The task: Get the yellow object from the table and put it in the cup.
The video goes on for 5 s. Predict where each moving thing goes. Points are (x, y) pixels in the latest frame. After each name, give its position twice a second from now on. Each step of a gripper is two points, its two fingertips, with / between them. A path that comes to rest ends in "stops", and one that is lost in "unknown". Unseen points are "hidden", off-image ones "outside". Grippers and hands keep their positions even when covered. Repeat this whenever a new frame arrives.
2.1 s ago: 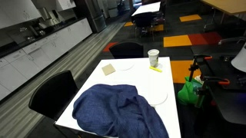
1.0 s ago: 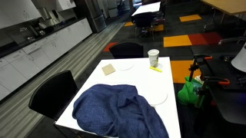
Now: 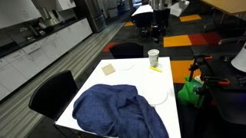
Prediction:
gripper: (163, 36)/(157, 43) (167, 45)/(161, 53) (169, 49)/(163, 58) (168, 49)/(162, 57) (167, 53)/(161, 61) (165, 59)/(160, 67) (165, 64)/(158, 71) (164, 65)/(157, 73) (162, 67)/(155, 74) (161, 69)/(155, 74) (158, 71)/(156, 73)

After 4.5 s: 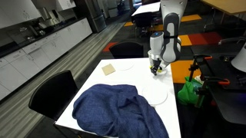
yellow marker: (156, 69) (154, 69) (152, 70) (149, 67) (145, 60) (143, 52) (142, 47) (144, 42) (147, 39) (150, 37) (149, 37)
gripper: (161, 69)/(155, 74) (157, 71)/(156, 73) (157, 71)/(156, 73) (152, 68)/(151, 69) (149, 61)/(148, 63) (146, 53)/(145, 55) (146, 48)/(144, 50) (148, 43)/(146, 45) (151, 38)/(150, 40) (155, 38)/(153, 39) (154, 39)/(153, 41)

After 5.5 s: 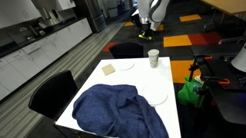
yellow marker: (145, 37) (141, 34) (141, 33) (142, 33) (144, 33) (144, 34) (144, 34) (146, 31) (149, 28) (151, 31) (155, 35)
gripper: (149, 37)/(148, 39) (144, 34)/(143, 36) (143, 32)/(143, 34) (147, 30)/(147, 32) (147, 30)/(148, 32) (147, 30)/(148, 31) (146, 31)/(148, 32) (148, 28)/(150, 28) (150, 23)/(152, 23) (151, 28)/(153, 28) (154, 30)/(157, 30)

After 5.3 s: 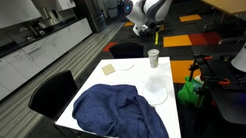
yellow marker: (157, 38) (157, 40) (157, 43) (156, 46) (155, 48) (154, 51) hidden hidden hidden hidden hidden
gripper: (156, 33)/(159, 33) (159, 38)/(161, 37) (157, 39)/(159, 38) (155, 40)/(157, 40) (154, 43)/(156, 43) (153, 45)/(155, 45) (151, 46)/(155, 46) (147, 42)/(157, 42) (143, 28)/(153, 29) (143, 22)/(152, 27) (140, 28)/(145, 35)

